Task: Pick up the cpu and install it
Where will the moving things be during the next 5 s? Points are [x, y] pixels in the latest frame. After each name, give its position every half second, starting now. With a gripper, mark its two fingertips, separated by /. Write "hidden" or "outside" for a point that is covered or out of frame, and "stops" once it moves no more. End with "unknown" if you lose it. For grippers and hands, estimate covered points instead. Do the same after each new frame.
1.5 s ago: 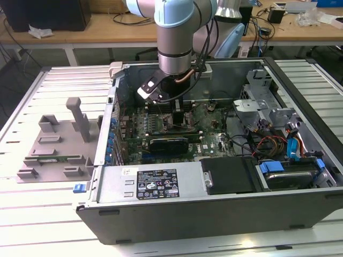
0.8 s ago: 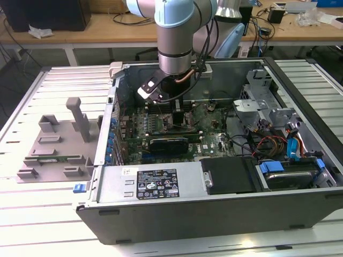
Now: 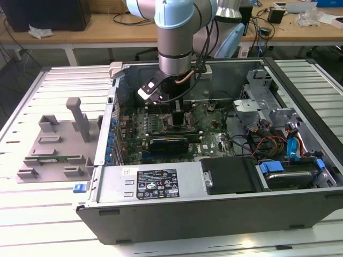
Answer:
gripper: [178, 130]/[176, 118] [178, 127]/[176, 115] [178, 125]/[176, 113] [178, 124]/[176, 115] [177, 120]/[177, 119] stops

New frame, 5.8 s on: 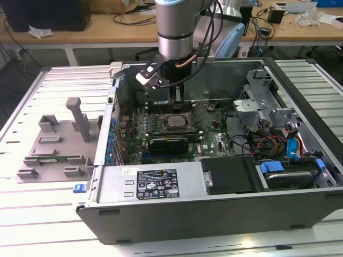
gripper: [177, 114]/[177, 113] [177, 109]/[177, 109] [177, 109]/[177, 109] [177, 109]/[177, 109] [177, 109]/[177, 109] [184, 109]/[183, 109] [192, 108]/[192, 108] [194, 108]/[194, 108] [194, 107]/[194, 107] [197, 107]/[197, 107] [203, 107]/[203, 107]

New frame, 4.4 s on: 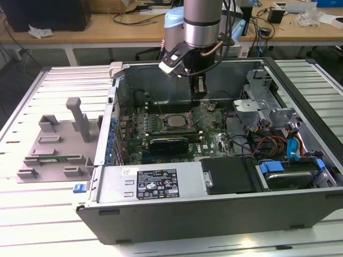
metal CPU socket retention frame: [198, 114] [198, 114] [198, 114] [198, 114] [198, 114] [197, 113] [194, 112] [191, 111] [189, 111] stops
gripper: [196, 107]/[196, 107] [201, 107]/[201, 107] [208, 106]/[208, 106] [212, 107]/[212, 107] [211, 110]/[211, 110] [210, 111]/[210, 111] [205, 111]/[205, 111] [201, 111]/[201, 111] [197, 112]/[197, 112] stops

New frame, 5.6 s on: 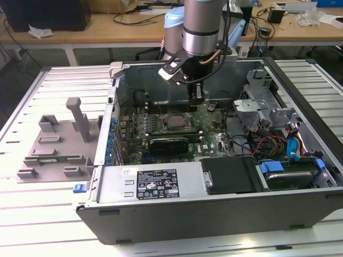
metal CPU socket retention frame: [186, 111] [185, 113] [183, 115] [181, 117] [179, 119] stops
gripper: [192, 112]/[192, 112] [189, 112]/[189, 112] [186, 113]/[186, 113] [181, 115]/[181, 115] [178, 117]/[178, 117] [178, 118]/[178, 118] stops

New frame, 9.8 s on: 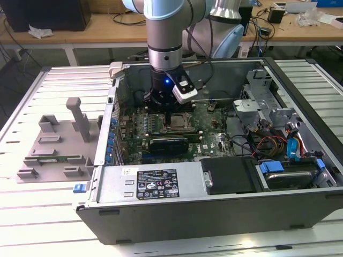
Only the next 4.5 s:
gripper: [169, 123]/[169, 123] [168, 124]/[168, 124] [167, 125]/[166, 125] [165, 125]/[165, 125] [165, 125]/[164, 125] [165, 122]/[164, 122] [165, 118]/[165, 118] [173, 118]/[173, 118] stops

